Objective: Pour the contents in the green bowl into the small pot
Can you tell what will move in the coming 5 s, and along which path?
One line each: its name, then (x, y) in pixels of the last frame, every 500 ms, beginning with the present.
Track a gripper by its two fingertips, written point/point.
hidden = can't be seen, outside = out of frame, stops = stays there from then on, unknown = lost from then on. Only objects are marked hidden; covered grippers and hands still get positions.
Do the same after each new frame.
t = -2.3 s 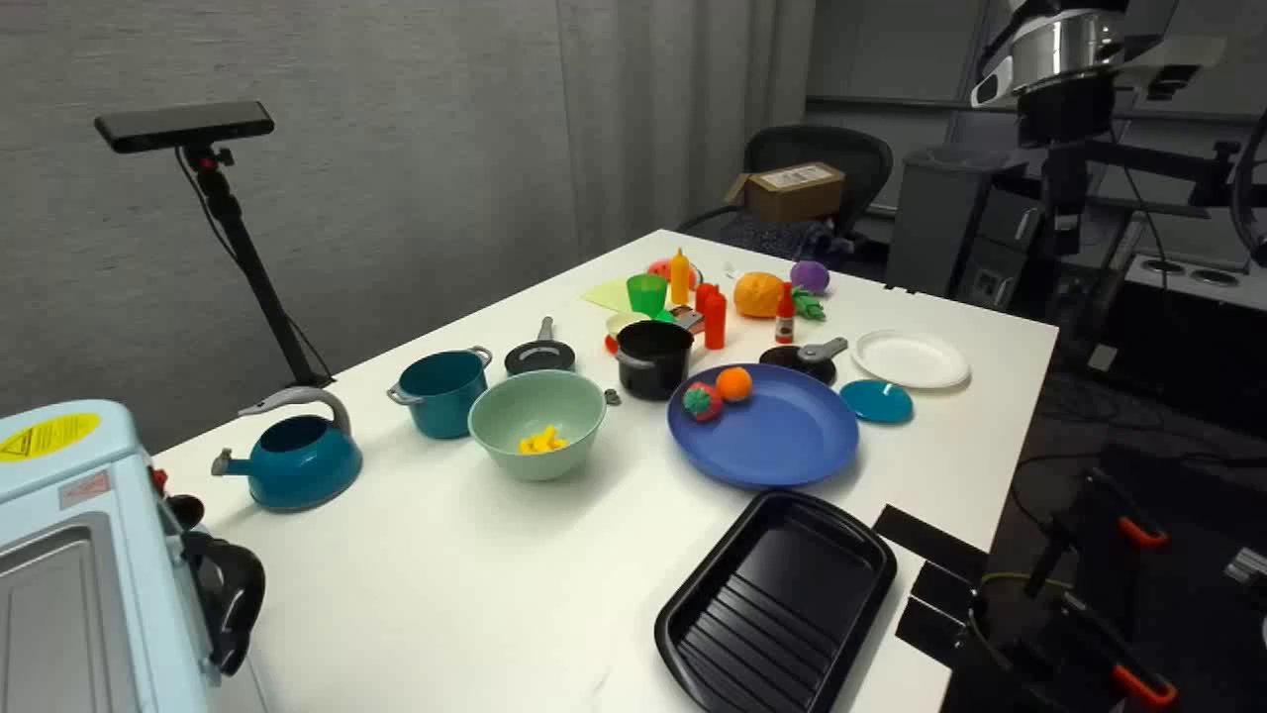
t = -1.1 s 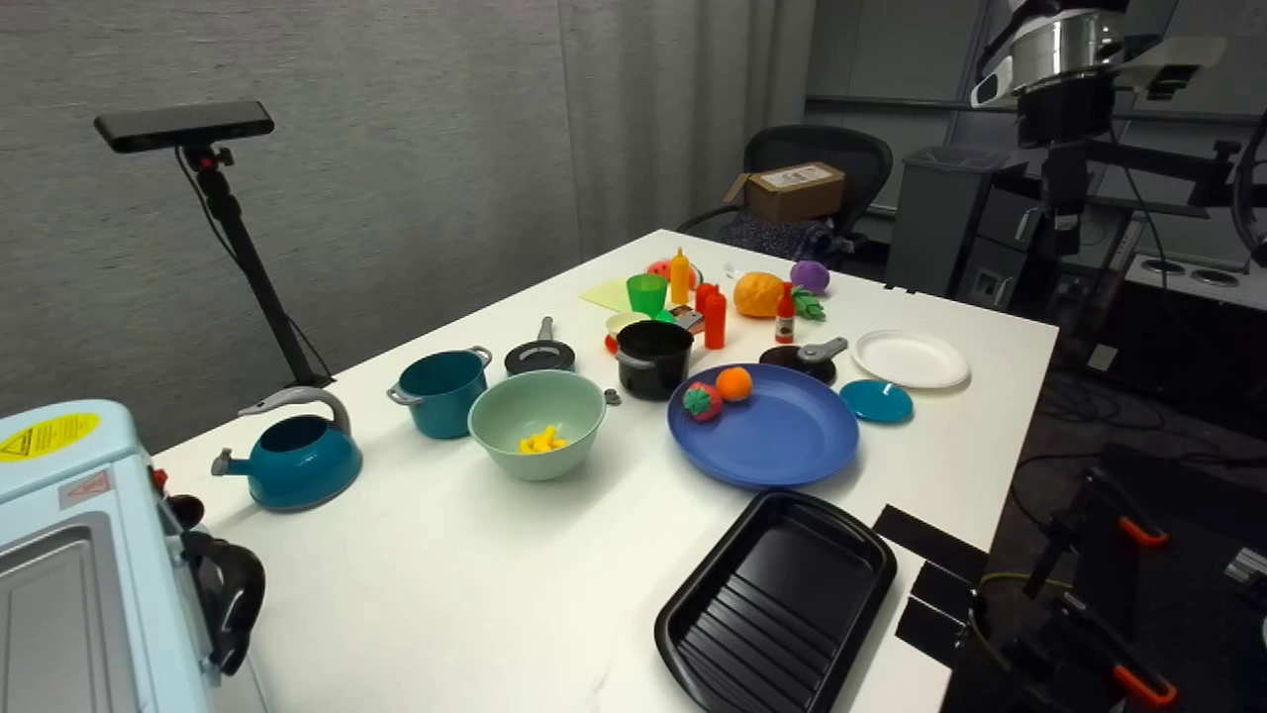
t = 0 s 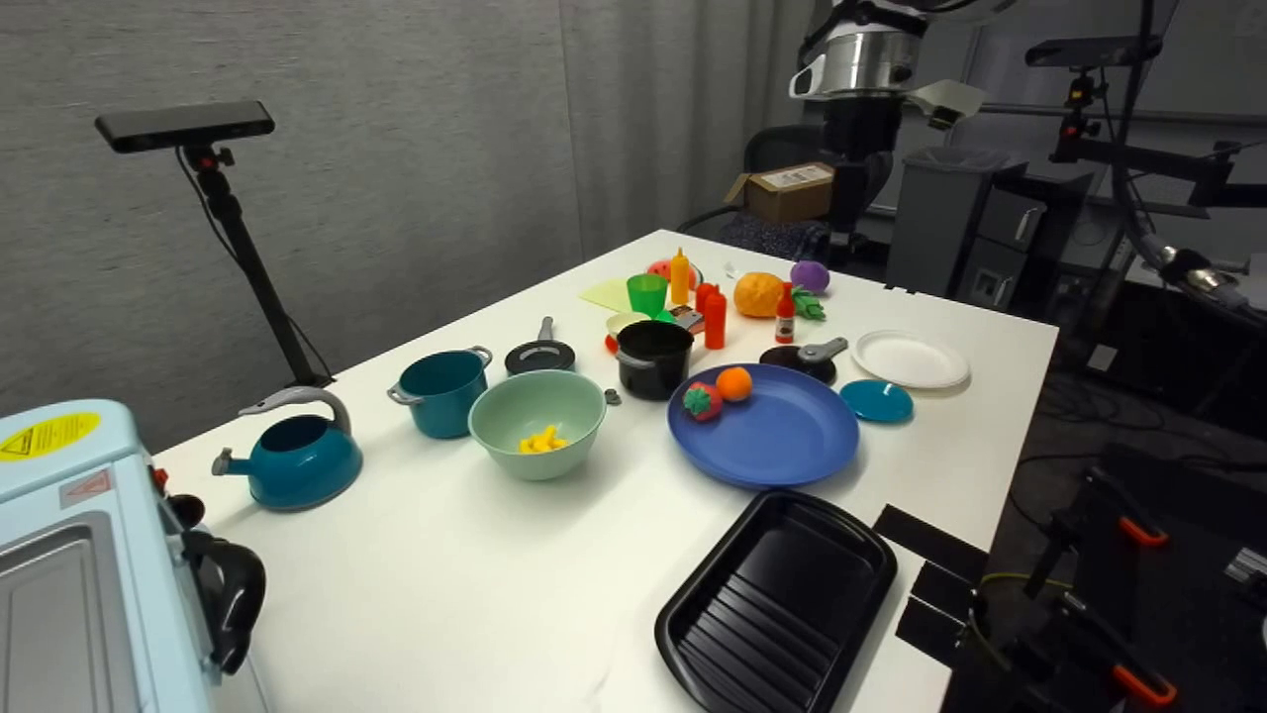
light green bowl: (536, 424) (536, 424) (536, 424) (536, 424) (536, 424) (536, 424) (539, 420) (542, 416) (540, 398) (538, 379) (543, 354)
gripper: (844, 253)/(839, 266) (807, 258)/(801, 271) (807, 258)/(800, 272) (717, 294)/(712, 314) (594, 364)/(596, 396) (544, 403)/(525, 447) (538, 415)/(506, 467) (536, 432)/(513, 467) (525, 424)/(522, 428) (529, 411)/(526, 415) (505, 368)/(502, 371)

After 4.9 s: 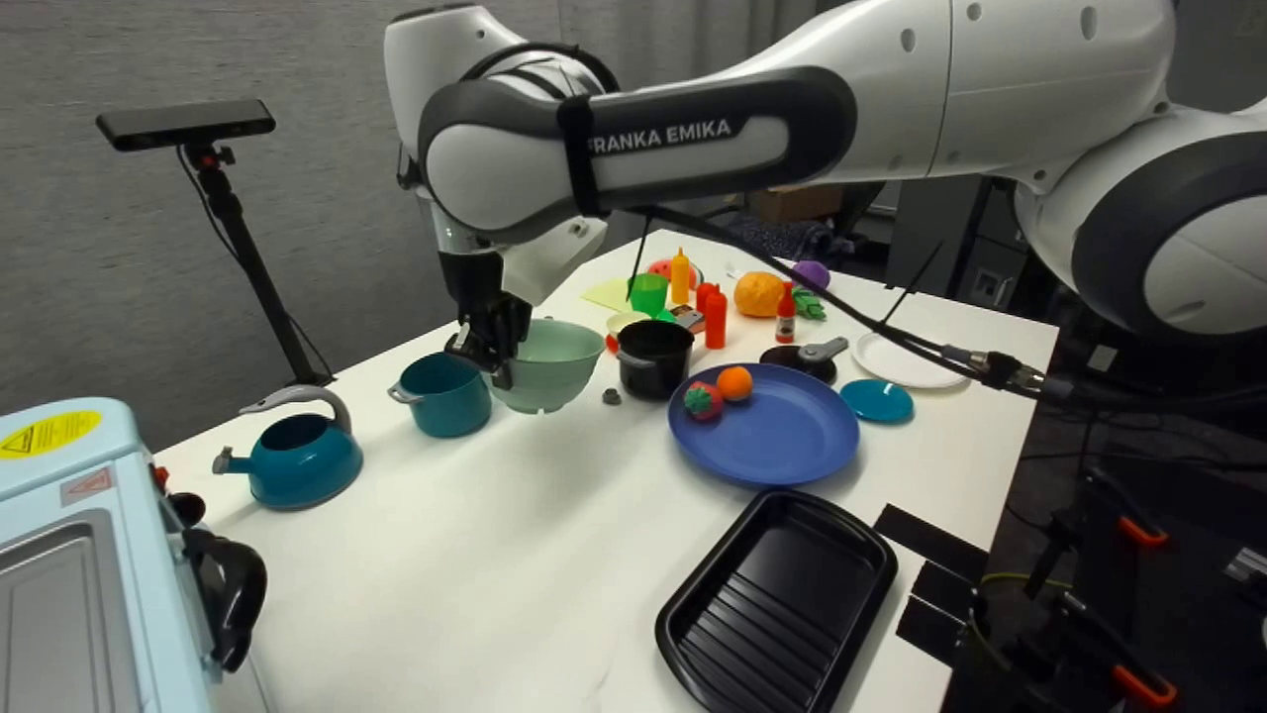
light green bowl: (536, 364) (561, 324) (585, 284) (605, 253) (610, 260) (614, 268) (617, 275) (615, 280) (621, 286) (640, 293) (657, 269)
gripper: (510, 382)/(507, 386) (503, 315)/(499, 318) (534, 259)/(530, 260) (582, 245)/(579, 245) (592, 263)/(589, 264) (592, 264)/(589, 264) (592, 266)/(589, 266) (582, 272)/(579, 272) (596, 267)/(593, 265) (614, 274)/(611, 272) (639, 243)/(637, 239)

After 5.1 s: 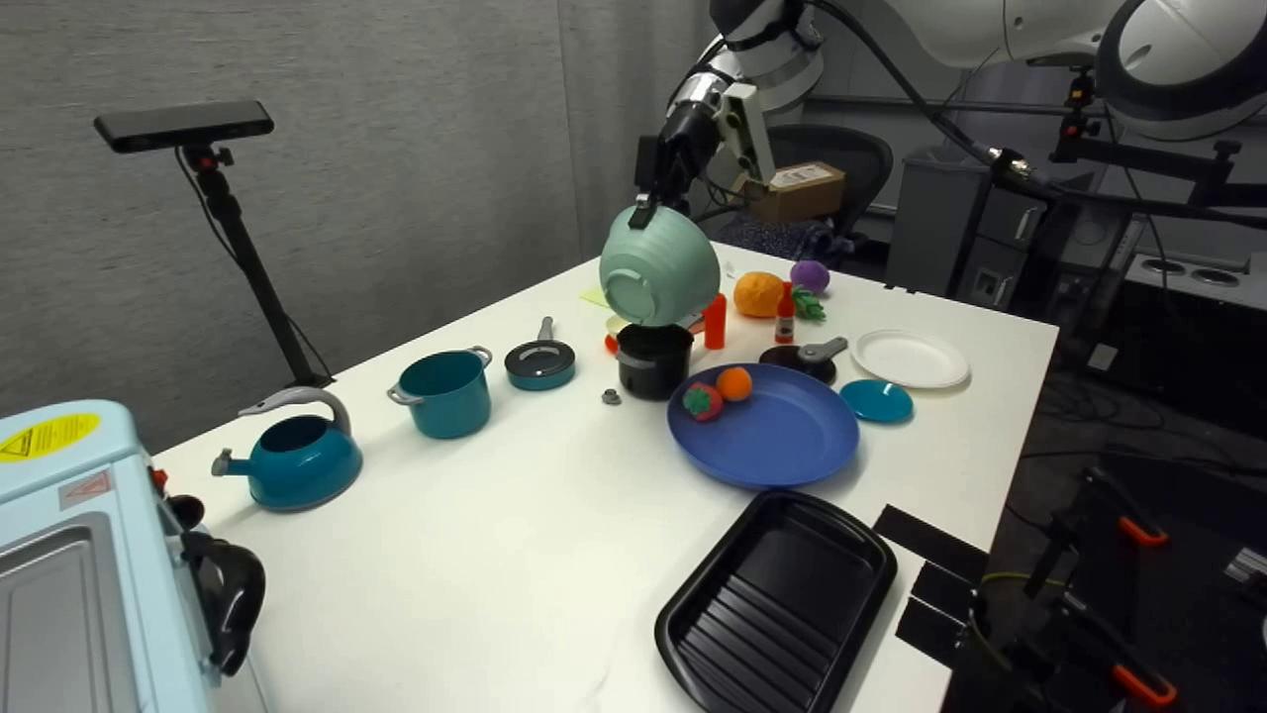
light green bowl: (659, 265) (646, 253) (628, 244) (573, 255) (564, 276) (615, 307) (637, 316) (604, 323) (568, 391) (571, 424) (571, 441)
gripper: (641, 238)/(639, 235) (641, 217)/(640, 212) (631, 195)/(630, 190) (590, 201)/(588, 196) (517, 247)/(513, 243) (588, 289)/(584, 288) (612, 310)/(608, 311) (576, 329)/(573, 332) (551, 410)/(549, 414) (555, 461)/(554, 465) (570, 448)/(568, 480)

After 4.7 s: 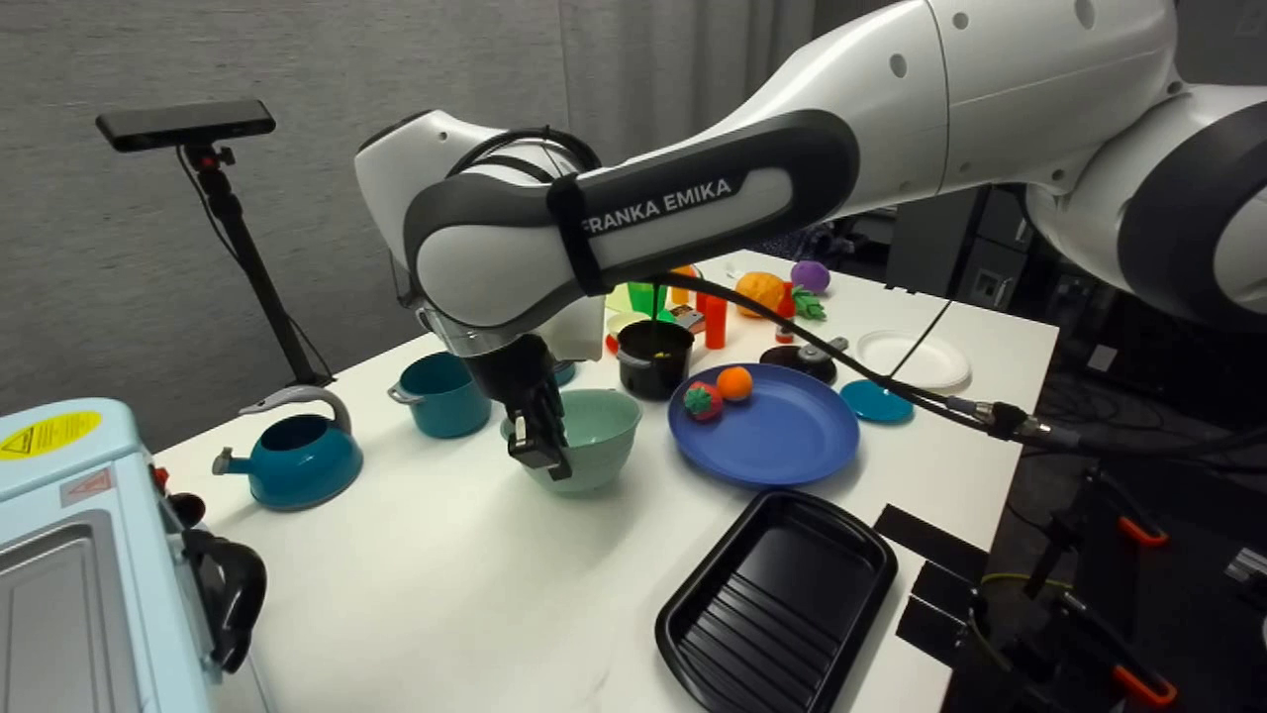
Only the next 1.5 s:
gripper: (566, 459)/(564, 473) (567, 421)/(564, 467) (619, 319)/(619, 366) (676, 223)/(665, 258)

